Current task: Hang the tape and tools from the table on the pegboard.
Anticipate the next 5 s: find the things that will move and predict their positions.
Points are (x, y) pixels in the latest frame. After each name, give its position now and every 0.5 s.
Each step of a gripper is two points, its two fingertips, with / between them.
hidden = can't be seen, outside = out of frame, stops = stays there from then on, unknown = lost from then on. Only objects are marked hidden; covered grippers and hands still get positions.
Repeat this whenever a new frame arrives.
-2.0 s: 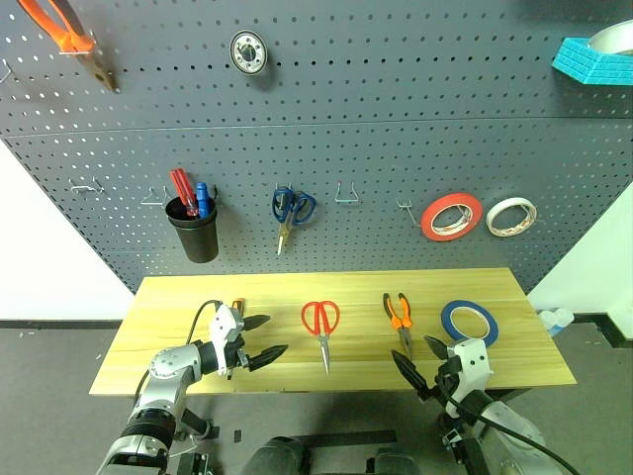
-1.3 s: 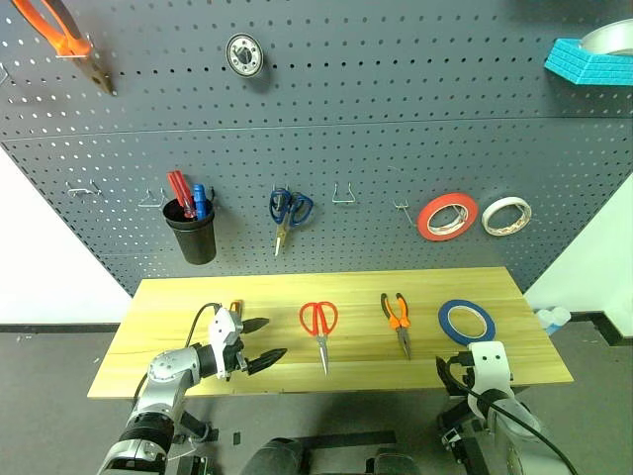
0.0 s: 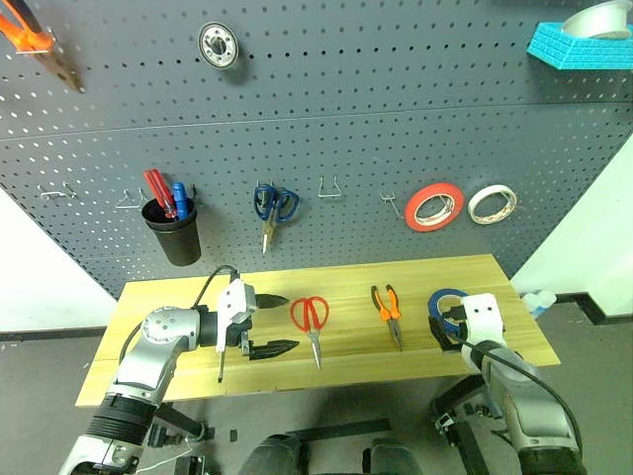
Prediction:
blue tape roll: (454, 311) (458, 297) (463, 283) (462, 279) (462, 279) (460, 278) (456, 275) (460, 282) (454, 280) (449, 243) (442, 223)
orange and black needle-nose pliers: (390, 315) (391, 303) (392, 290) stops
red-handled scissors: (312, 327) (310, 314) (309, 303) stops
left gripper: (290, 301)/(300, 342) (291, 305)/(304, 348) (289, 315)/(305, 360) (283, 316)/(300, 361) (282, 312)/(300, 357) (282, 309)/(301, 354) (286, 302)/(305, 347) (292, 291)/(311, 334) (297, 284)/(315, 325) (297, 283)/(315, 324) (296, 274)/(316, 314)
right gripper: (429, 317)/(463, 311) (429, 303)/(462, 298) (427, 292)/(461, 285) (425, 282)/(458, 277) (419, 286)/(456, 277) (423, 285)/(450, 278) (432, 286)/(442, 281) (436, 297)/(445, 292) (431, 300)/(441, 293) (418, 266)/(431, 257) (411, 246)/(424, 238)

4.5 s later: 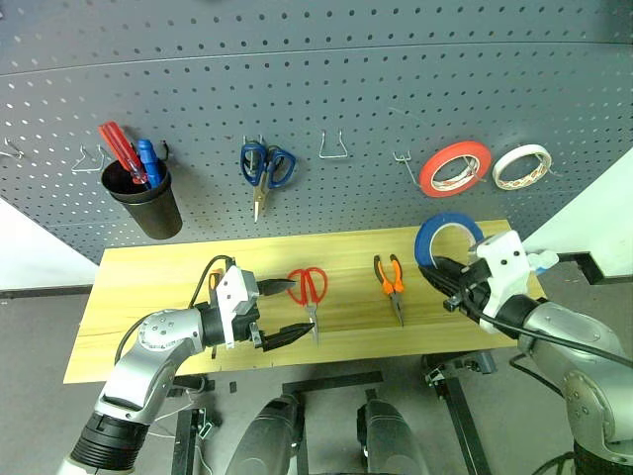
blue tape roll: (449, 243) (442, 223) (436, 202) (436, 194) (436, 194) (423, 188) (414, 184) (407, 183) stops
left gripper: (297, 283)/(315, 324) (296, 274)/(316, 314) (294, 265)/(316, 305) (292, 257)/(317, 298) (292, 258)/(318, 301) (292, 258)/(318, 301) (291, 256)/(319, 299) (290, 254)/(319, 297) (289, 255)/(317, 297) stops
right gripper: (418, 266)/(431, 257) (411, 246)/(424, 238) (403, 227)/(417, 218) (403, 218)/(418, 209) (404, 219)/(418, 210) (393, 213)/(406, 204) (384, 207)/(397, 199) (378, 203)/(394, 194) (372, 211)/(395, 196) (368, 231)/(397, 209) (362, 258)/(393, 231)

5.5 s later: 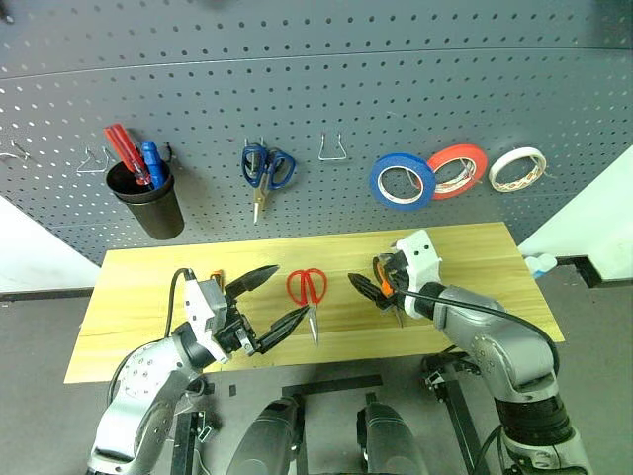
left gripper: (280, 266)/(310, 306) (255, 288)/(286, 321) (253, 296)/(284, 329) (254, 299)/(284, 332) (255, 300)/(285, 333) (256, 302)/(286, 334) stops
right gripper: (348, 274)/(386, 251) (364, 269)/(398, 256) (361, 268)/(398, 259) (362, 267)/(400, 260) (366, 270)/(402, 264) (369, 273)/(405, 267) (370, 278)/(405, 271) (368, 279)/(404, 275) (372, 282)/(398, 278) (377, 284)/(392, 280) (375, 284)/(389, 280)

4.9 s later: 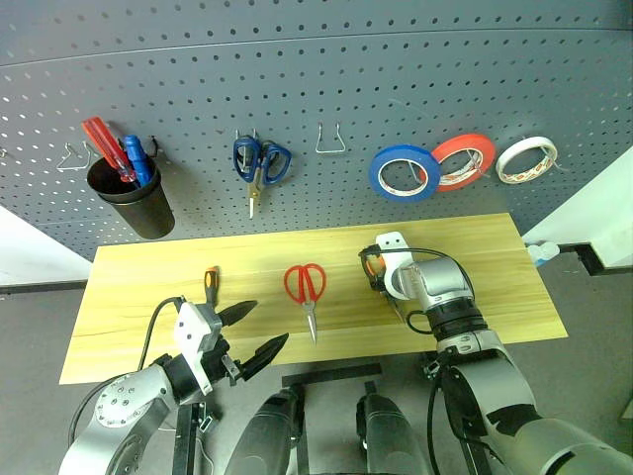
blue tape roll: (405, 173) (406, 173) (407, 173) (405, 175) (403, 178) (400, 182) hidden (395, 185) stops
orange and black needle-nose pliers: (384, 282) (381, 280) (377, 278) (365, 256) (354, 234) (341, 202) (335, 157) (340, 127) (337, 108) (333, 89) (328, 83)
left gripper: (258, 301)/(290, 332) (260, 299)/(291, 332) (262, 286)/(294, 320) (263, 278)/(295, 312) (264, 270)/(297, 305) (266, 263)/(298, 298) (266, 260)/(298, 293) (261, 253)/(295, 285) (257, 248)/(293, 280) (253, 243)/(291, 275) (248, 239)/(288, 272)
right gripper: (376, 284)/(390, 280) (371, 285)/(387, 279) (365, 282)/(382, 276) (353, 263)/(371, 256) (341, 244)/(360, 236) (327, 216)/(349, 208) (318, 173)/(343, 166) (326, 141)/(348, 135) (321, 122)/(344, 118) (317, 104)/(341, 101) (312, 97)/(336, 95)

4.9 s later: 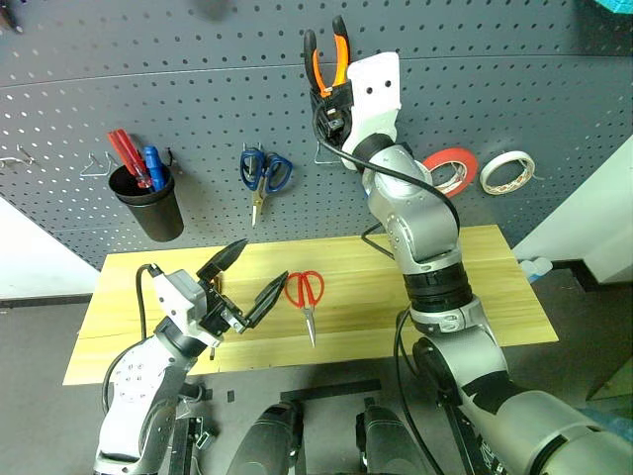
blue tape roll: (394, 185) (394, 184) (394, 183) (394, 182) (395, 180) (394, 181) (394, 183) (390, 194) (391, 201) (395, 202) (398, 203)
orange and black needle-nose pliers: (329, 82) (322, 87) (319, 101) (320, 122) (321, 142) (323, 142) (324, 142) (324, 155) (328, 163) (333, 164) (336, 165)
red-handled scissors: (307, 303) (307, 303) (306, 303) (306, 302) (306, 302) (306, 302) (306, 303) (305, 310) (307, 315) stops
left gripper: (248, 238)/(288, 271) (248, 242)/(288, 275) (248, 244)/(288, 277) (248, 244)/(287, 277) (247, 244)/(287, 278) (253, 240)/(292, 273) (260, 234)/(298, 266) (268, 226)/(304, 259) (268, 242)/(301, 272) (269, 267)/(301, 291) (275, 290)/(305, 308)
right gripper: (314, 96)/(337, 94) (306, 100)/(329, 97) (300, 105)/(327, 97) (295, 111)/(329, 96) (291, 117)/(331, 94) (296, 116)/(339, 95) (302, 116)/(349, 96) (316, 130)/(364, 99) (346, 188)/(383, 146) (366, 236)/(395, 189) (375, 261)/(400, 211)

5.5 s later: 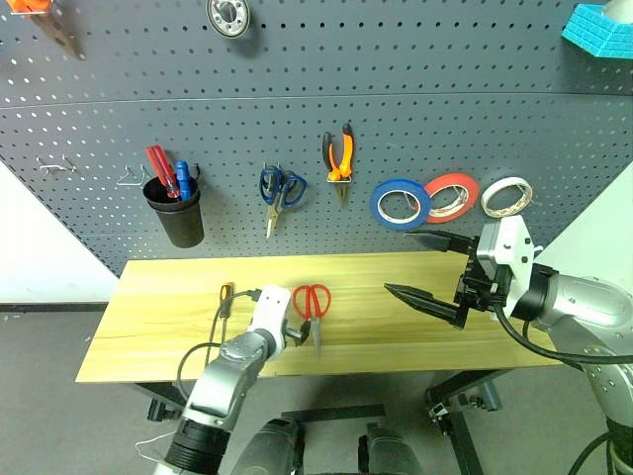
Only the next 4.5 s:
left gripper: (280, 314)/(310, 325) (290, 318)/(320, 326) (294, 315)/(323, 323) (296, 316)/(326, 323) (299, 318)/(328, 324) (301, 317)/(326, 320) (306, 317)/(320, 320) (308, 317)/(319, 320) stops
right gripper: (384, 285)/(405, 234) (381, 288)/(404, 236) (398, 311)/(418, 259) (402, 324)/(420, 273) (402, 333)/(417, 282) (393, 332)/(410, 280) (386, 328)/(405, 278) (383, 326)/(404, 276) (383, 324)/(405, 274) (386, 322)/(408, 270)

